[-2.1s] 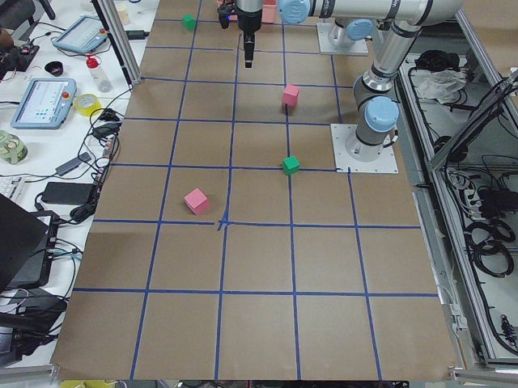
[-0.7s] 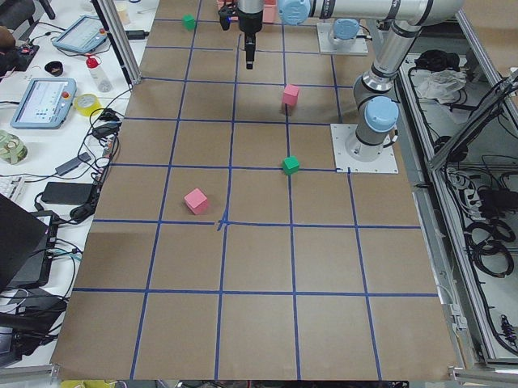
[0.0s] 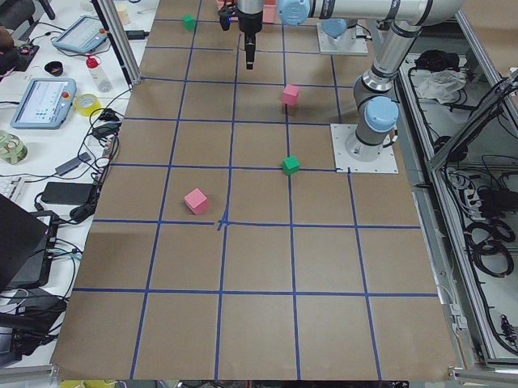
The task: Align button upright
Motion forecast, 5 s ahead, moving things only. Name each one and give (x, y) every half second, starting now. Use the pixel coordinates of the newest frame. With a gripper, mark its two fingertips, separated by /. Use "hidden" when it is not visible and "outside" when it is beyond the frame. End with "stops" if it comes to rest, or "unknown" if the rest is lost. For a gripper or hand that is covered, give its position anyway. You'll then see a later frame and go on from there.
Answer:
robot's right gripper: outside outside outside (247, 2)/outside (245, 4)/outside (245, 6)/outside (245, 6)/outside (244, 7)/outside (243, 10)/(241, 2) stops

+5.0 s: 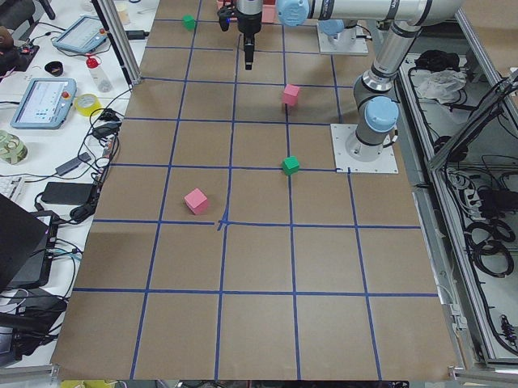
yellow-capped black push button: hidden hidden hidden hidden hidden hidden (231, 27) (233, 53) (236, 79) (239, 82) (239, 83)
robot's right gripper: (244, 12)/(243, 4) (245, 14)/(244, 7) (245, 12)/(245, 8) (244, 9)/(244, 6) outside outside (226, 33)/(226, 28) (228, 68)/(229, 63) (234, 85)/(235, 79) stops

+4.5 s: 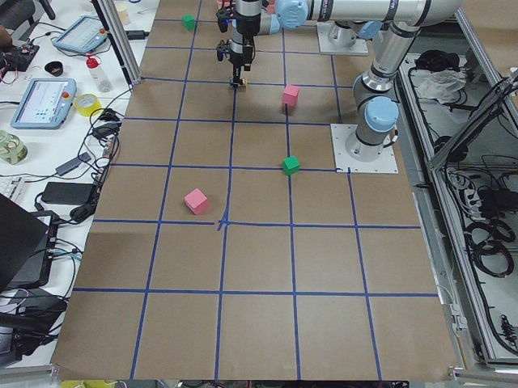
robot's left gripper: (247, 72)/(247, 56) (248, 72)/(247, 57) (248, 74)/(247, 59) (248, 77)/(247, 64) (246, 78)/(244, 64) (239, 83)/(238, 67) (239, 85)/(239, 70) (240, 88)/(240, 74) (242, 91)/(242, 77) (243, 92)/(243, 80) (241, 87)/(240, 82)
robot's right gripper: (235, 88)/(236, 83) (237, 88)/(237, 82) (235, 67)/(235, 55) (245, 15)/(243, 3) outside outside stops

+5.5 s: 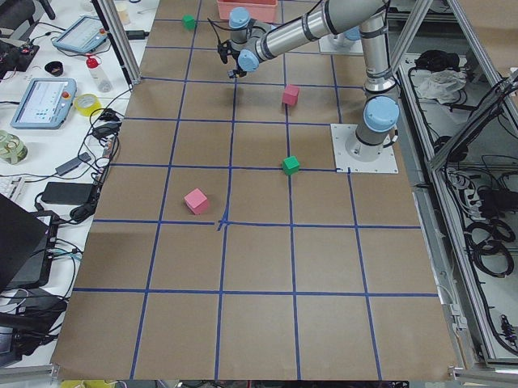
robot's left gripper: (241, 78)/(239, 73) (242, 70)/(238, 65) (246, 67)/(241, 64) (246, 70)/(240, 68) (246, 69)/(240, 68) (246, 71)/(240, 70) (245, 72)/(239, 71) (246, 76)/(230, 74) (242, 73)/(223, 71) (230, 82)/(211, 75) (222, 97)/(210, 82)

